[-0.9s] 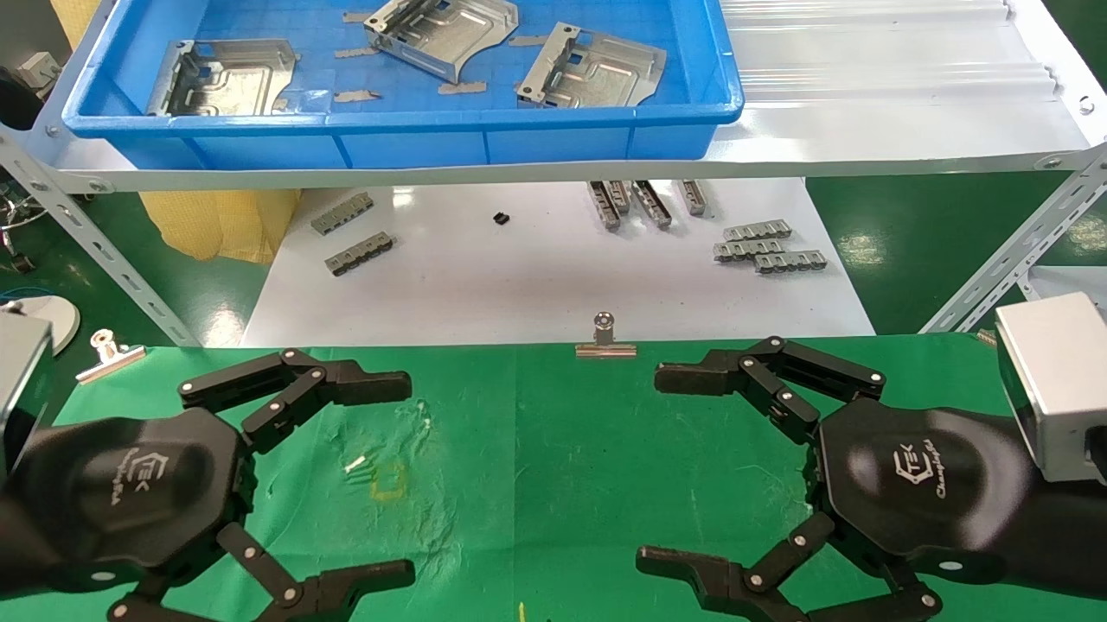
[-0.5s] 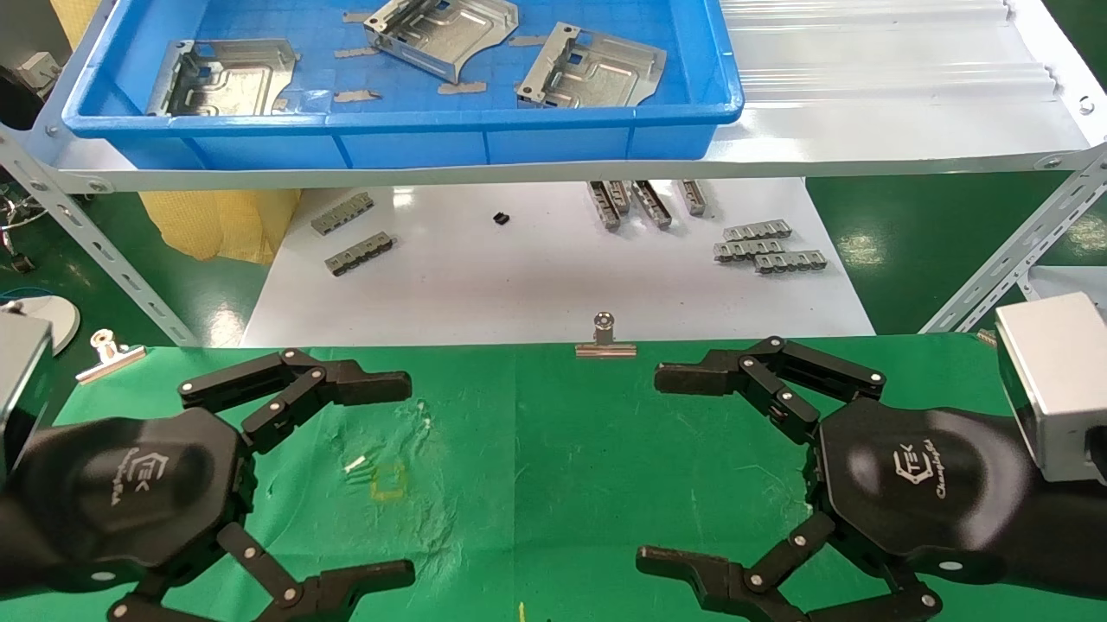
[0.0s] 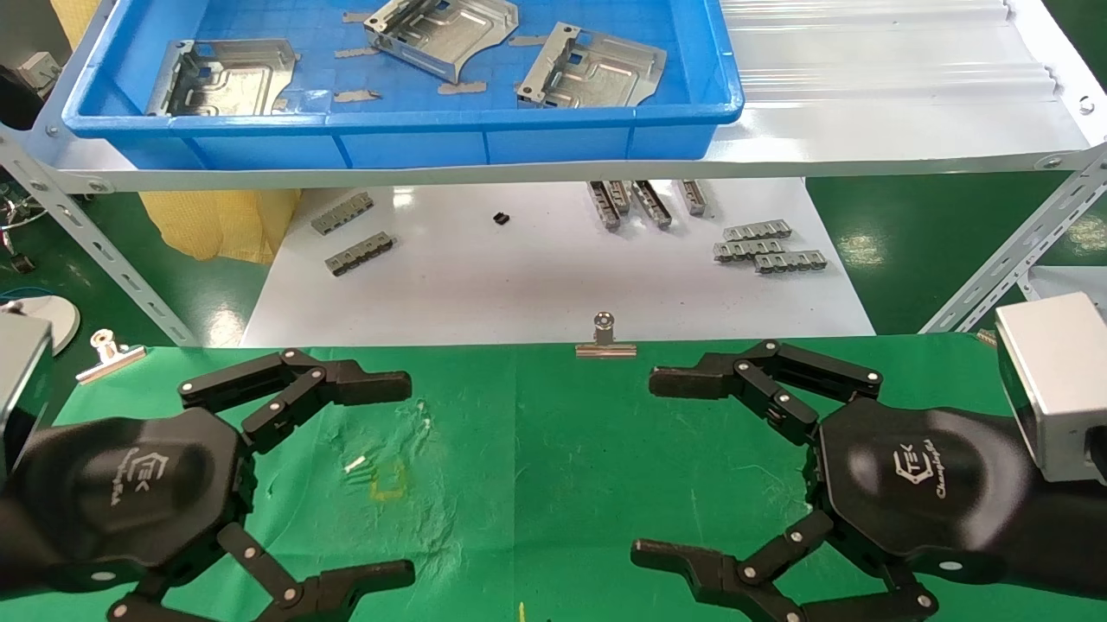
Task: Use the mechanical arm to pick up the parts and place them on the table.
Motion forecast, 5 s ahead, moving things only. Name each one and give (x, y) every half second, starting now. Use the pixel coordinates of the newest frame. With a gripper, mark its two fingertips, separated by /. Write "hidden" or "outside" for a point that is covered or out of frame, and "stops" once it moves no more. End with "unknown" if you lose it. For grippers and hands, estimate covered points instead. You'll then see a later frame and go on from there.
robot's left gripper: (409, 549)/(405, 395) (409, 549)/(405, 395) (409, 549)/(405, 395) (407, 520)/(400, 372) (431, 195)/(388, 100) outside (448, 1)/outside outside outside outside outside
robot's right gripper: (646, 559)/(651, 385) (631, 531)/(636, 403) (618, 488)/(622, 436) (617, 466)/(618, 455) (617, 465)/(617, 456) (617, 465)/(617, 456) (617, 465)/(617, 456) (617, 465)/(617, 456) (617, 465)/(618, 456) (617, 478)/(620, 444) (626, 517)/(630, 412)

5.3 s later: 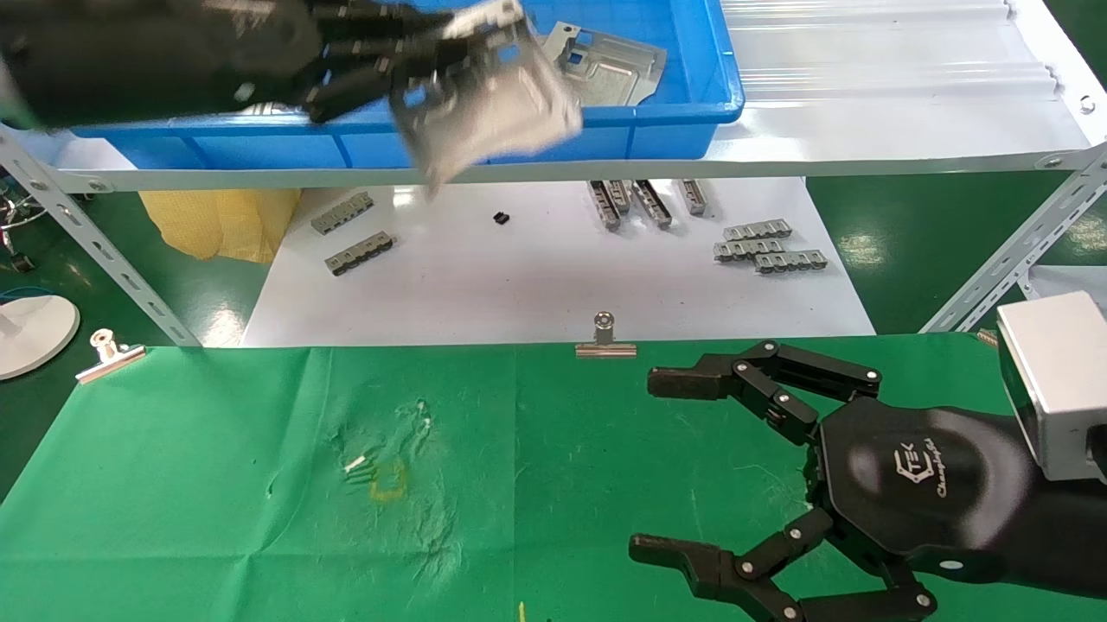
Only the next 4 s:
stamped silver metal plate: (486, 93) (391, 294) (389, 488) (387, 473) stops
robot's left gripper: (456, 13)/outside (403, 260)/(401, 246) (401, 424)/(402, 411) (399, 426)/(400, 414) (396, 440)/(396, 410) (388, 456)/(383, 397) (396, 451)/(385, 371) (406, 438)/(390, 349) (410, 446)/(393, 343)
robot's right gripper: (636, 542)/(642, 395) (648, 562)/(653, 383) stops

